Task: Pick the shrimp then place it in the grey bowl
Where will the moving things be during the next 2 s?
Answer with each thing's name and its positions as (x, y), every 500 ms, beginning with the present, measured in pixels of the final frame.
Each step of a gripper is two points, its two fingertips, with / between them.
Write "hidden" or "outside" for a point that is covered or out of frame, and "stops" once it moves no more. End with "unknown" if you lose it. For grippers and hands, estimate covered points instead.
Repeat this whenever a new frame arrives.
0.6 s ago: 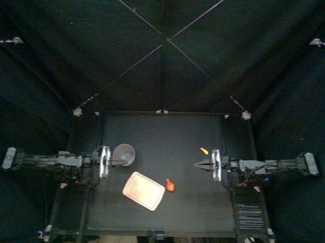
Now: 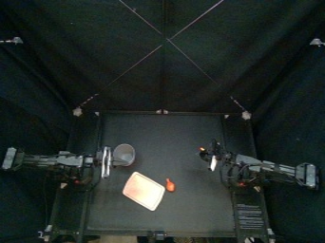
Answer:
right gripper: (199, 155)/(201, 149) (201, 155)/(205, 148) stops

